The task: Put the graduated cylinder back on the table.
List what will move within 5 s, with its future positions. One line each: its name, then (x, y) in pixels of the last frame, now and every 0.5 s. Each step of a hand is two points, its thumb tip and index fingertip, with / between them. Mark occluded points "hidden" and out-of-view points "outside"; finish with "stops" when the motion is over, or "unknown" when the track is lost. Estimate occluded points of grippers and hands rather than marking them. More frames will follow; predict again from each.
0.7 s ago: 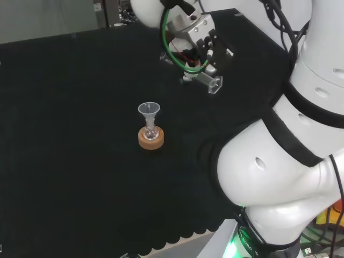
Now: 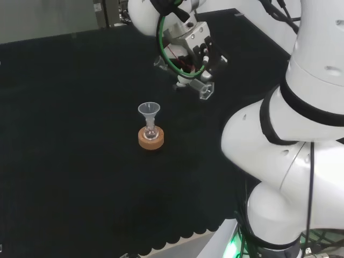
clear graduated cylinder: (183, 76) (187, 70) (192, 64) (195, 58) (191, 53) (188, 57) (185, 63) (182, 66) stops
robot hand: (175, 87)/(170, 64) (179, 79)/(175, 58) (184, 71)/(181, 52) (186, 63)/(184, 46) (182, 57)/(182, 42) (180, 59)/(180, 46) (177, 66)/(178, 53) (175, 69)/(176, 56) (174, 70)/(174, 57) (174, 69)/(173, 58) (173, 67)/(170, 58)

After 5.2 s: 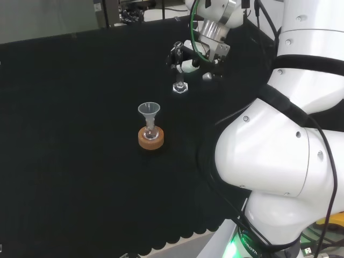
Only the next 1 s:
robot hand: (173, 67)/(169, 59) (174, 59)/(170, 49) (177, 51)/(173, 37)

